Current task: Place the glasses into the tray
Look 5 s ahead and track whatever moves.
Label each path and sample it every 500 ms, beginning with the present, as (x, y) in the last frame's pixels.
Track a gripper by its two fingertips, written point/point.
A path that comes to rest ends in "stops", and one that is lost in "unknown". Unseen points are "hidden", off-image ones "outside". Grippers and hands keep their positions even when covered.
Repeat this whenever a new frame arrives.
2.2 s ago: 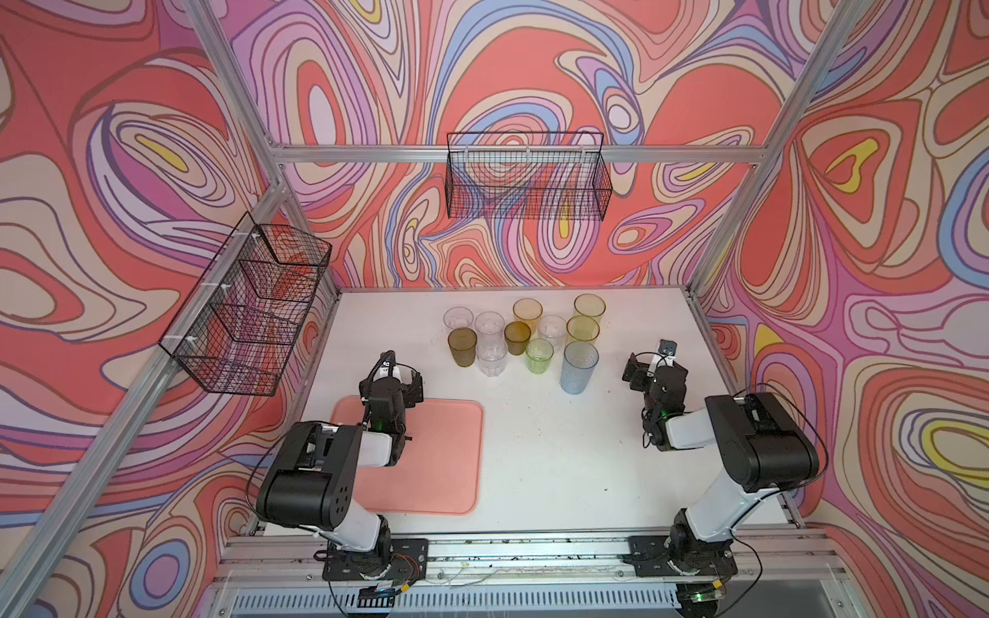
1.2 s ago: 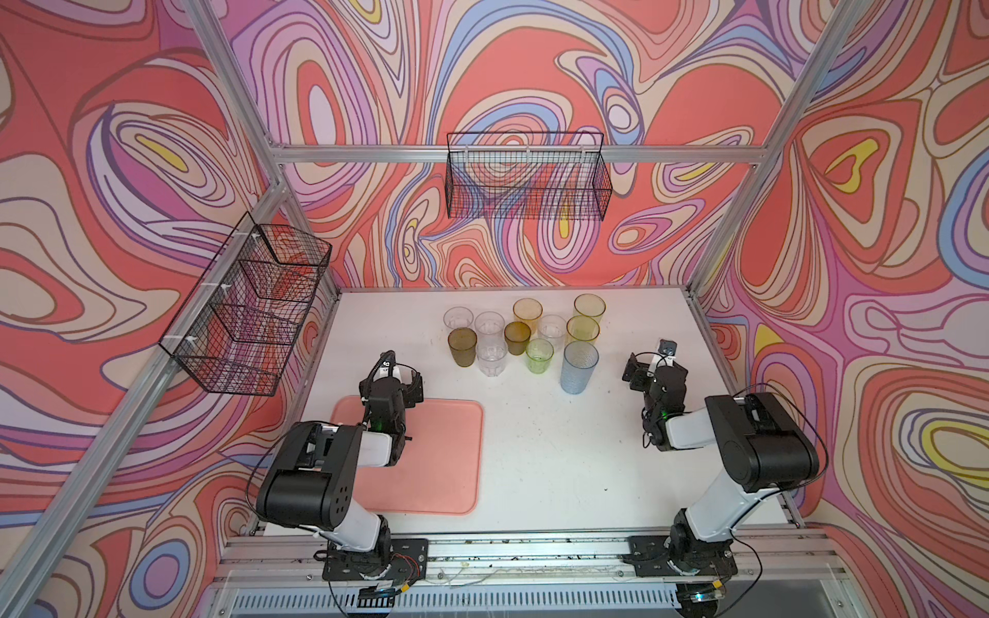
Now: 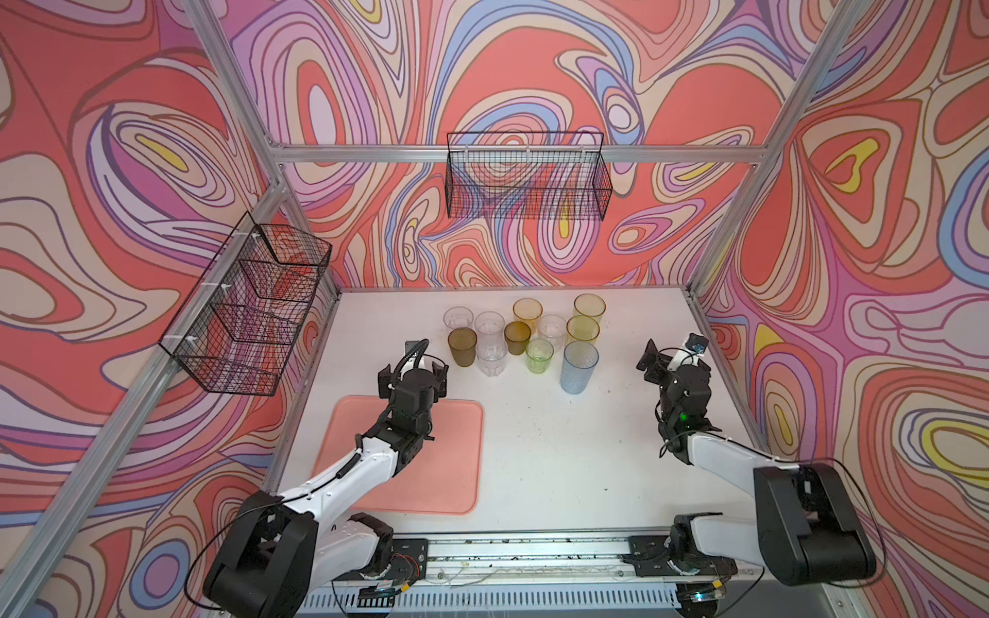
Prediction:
pink tray: (402, 454) (402, 454) (402, 454) (402, 454) (406, 454) (414, 453) (443, 449) (454, 448) stops
robot's left gripper: (392, 365)/(433, 364) (405, 386)/(448, 386) (416, 430)/(458, 430) (449, 444)/(478, 445) (467, 455)/(484, 456) (492, 452)/(508, 454) (532, 440)/(547, 443) (504, 429)/(531, 434) (448, 434)/(485, 436) (441, 438)/(482, 440) (442, 440)/(483, 442)
robot's right gripper: (649, 342)/(686, 353) (644, 355)/(678, 372) (632, 378)/(664, 395) (628, 385)/(660, 402) (623, 399)/(652, 415) (622, 406)/(651, 423) (622, 408)/(651, 426) (616, 407)/(638, 425) (567, 423)/(587, 435) (530, 428)/(544, 432) (529, 434)/(532, 435)

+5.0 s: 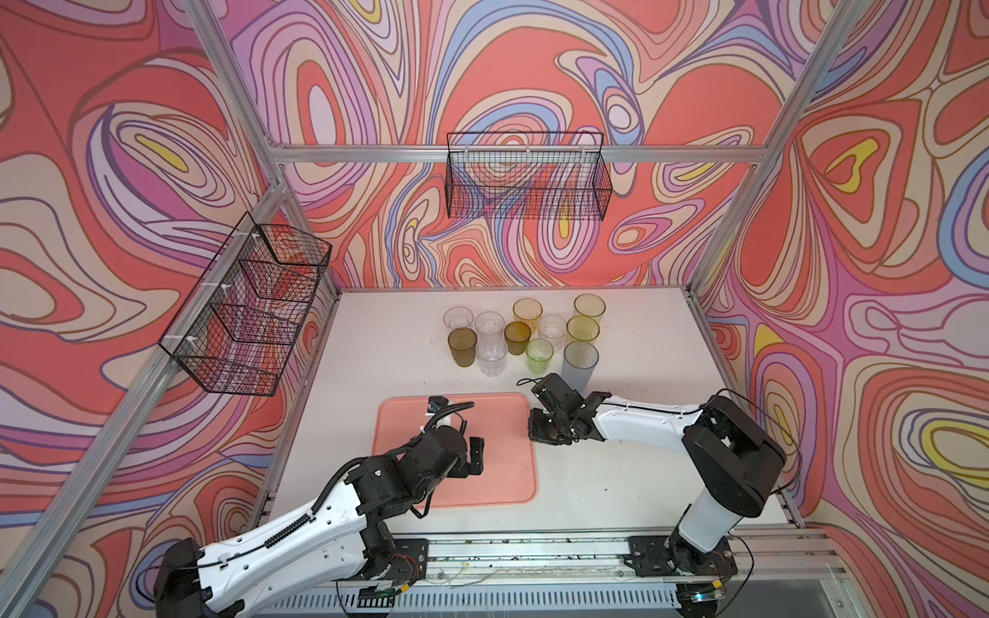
pink tray: (454, 448) (465, 452) (475, 455) (485, 459) (501, 468) (506, 470) (509, 467) stops
robot's left gripper: (442, 440)/(483, 442) (442, 443)/(482, 443) (439, 441)/(480, 441) (434, 435)/(475, 435) (433, 435)/(475, 437) (433, 435)/(475, 436) (433, 435)/(475, 436) (433, 434)/(475, 436) (433, 434)/(475, 435) (436, 374)/(478, 370) (435, 357)/(472, 354)
robot's right gripper: (529, 434)/(532, 435) (531, 434)/(531, 434) (544, 439)/(544, 439) (562, 448)/(562, 448) (581, 457)/(581, 457) (585, 455)/(585, 455) (584, 451)/(584, 451) (587, 449)/(587, 449) (580, 440)/(601, 440) (569, 414)/(597, 414) (576, 412)/(604, 410)

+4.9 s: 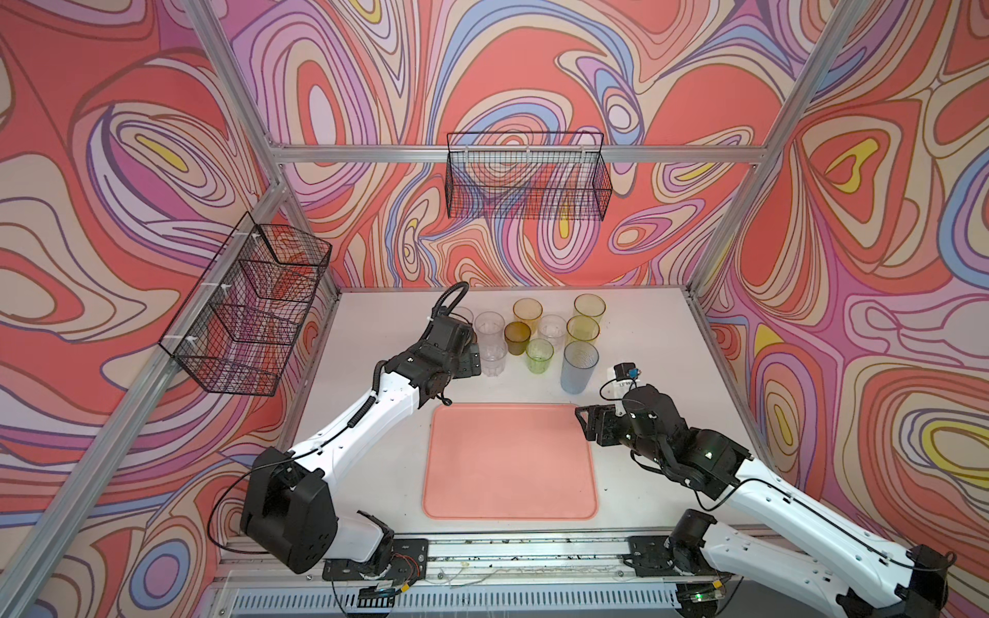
brown glass: hidden (462, 346) (462, 346) (462, 346) (462, 346) (462, 345) (461, 345) (457, 351) (453, 365) (450, 384) (445, 426)
robot's left gripper: (435, 358)/(473, 355) (433, 346)/(459, 342) (439, 341)/(457, 338) (444, 341)/(454, 340) (444, 340)/(452, 340) (446, 342)/(450, 341) (447, 341)/(449, 341) (439, 352)/(440, 352) (430, 358)/(432, 358) (436, 381)/(437, 381) (422, 426)/(424, 426)

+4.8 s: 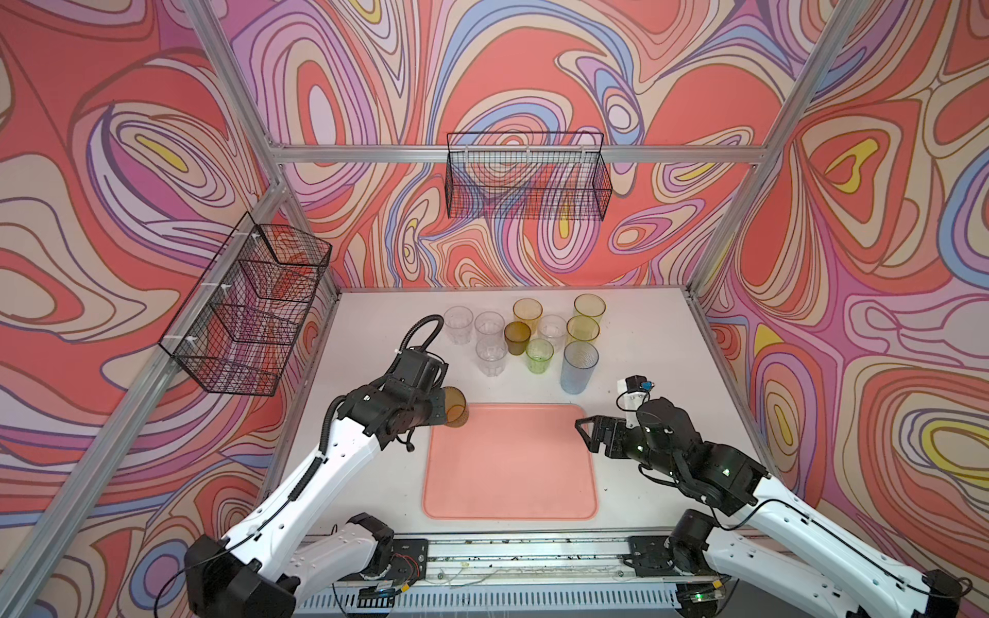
brown glass: (451, 406) (439, 447) (439, 471) (439, 482) stops
robot's left gripper: (432, 405)/(434, 405) (416, 447)/(418, 447) (420, 472)/(422, 472) (419, 481)/(423, 480) (402, 465)/(447, 460) (425, 392)/(471, 390) (431, 362)/(465, 355) (431, 348)/(465, 342) (429, 325)/(455, 319) (438, 331)/(451, 328) (443, 322)/(453, 319)
robot's right gripper: (576, 423)/(609, 426) (566, 419)/(598, 424) (563, 408)/(597, 411) (561, 410)/(595, 412) (559, 411)/(593, 414) (548, 404)/(579, 405) (552, 399)/(583, 400) (541, 383)/(575, 381) (527, 370)/(561, 369) (524, 364)/(558, 366) (519, 369)/(552, 373)

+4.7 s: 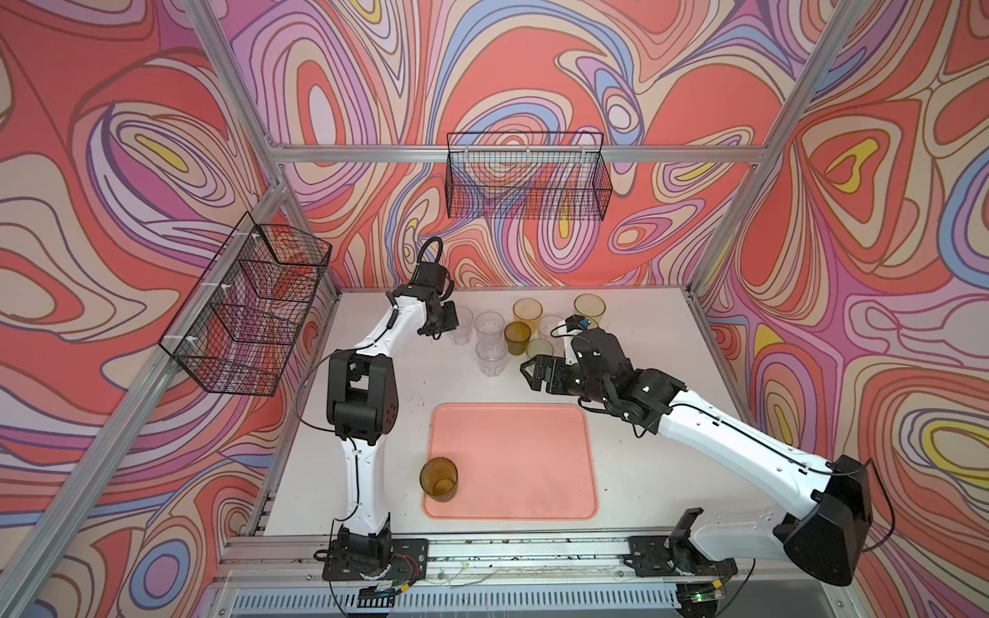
clear glass: (459, 324) (459, 325) (459, 326) (454, 329) (444, 337) (433, 359) (436, 391) (435, 417) (435, 422) (439, 428) (440, 431)
robot's left gripper: (440, 327)/(453, 324) (445, 321)/(452, 319) (444, 321)/(448, 320) (443, 320)/(445, 319) (429, 323)/(430, 323) (412, 357)/(414, 357) (415, 392)/(416, 392) (414, 419)/(415, 418) (414, 420)/(415, 420) (418, 425)/(419, 425) (419, 428)/(421, 428)
robot's right gripper: (522, 367)/(555, 371) (518, 370)/(551, 374) (516, 371)/(548, 376) (513, 369)/(546, 374) (512, 370)/(544, 374) (521, 364)/(552, 370) (531, 378)/(560, 388) (535, 390)/(562, 402) (540, 390)/(568, 402) (549, 392)/(578, 404) (557, 388)/(588, 400)

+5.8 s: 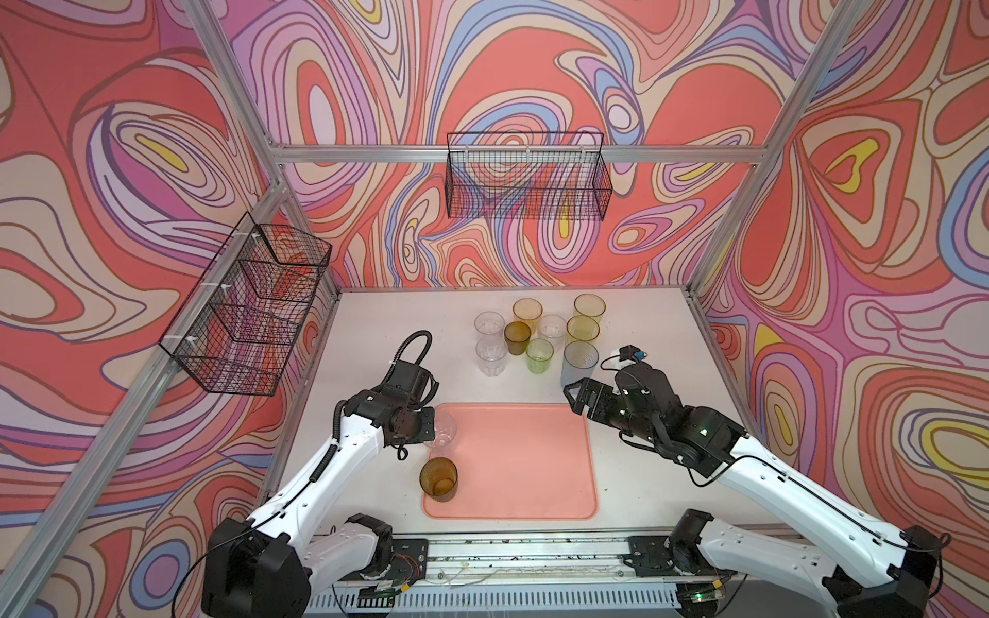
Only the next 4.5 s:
robot's left gripper: (420, 431)/(422, 431) (424, 436)/(426, 436) (415, 436)/(430, 436) (385, 430)/(429, 428) (380, 422)/(425, 421) (391, 418)/(435, 418) (403, 413)/(446, 414) (411, 413)/(451, 411) (417, 413)/(456, 409) (421, 413)/(460, 408)
robot's right gripper: (566, 389)/(598, 401) (569, 390)/(603, 402) (569, 391)/(603, 402) (569, 387)/(603, 397) (552, 378)/(587, 387) (507, 359)/(540, 366) (482, 341)/(509, 347) (489, 344)/(505, 349) (497, 348)/(510, 352) (499, 353)/(508, 355)

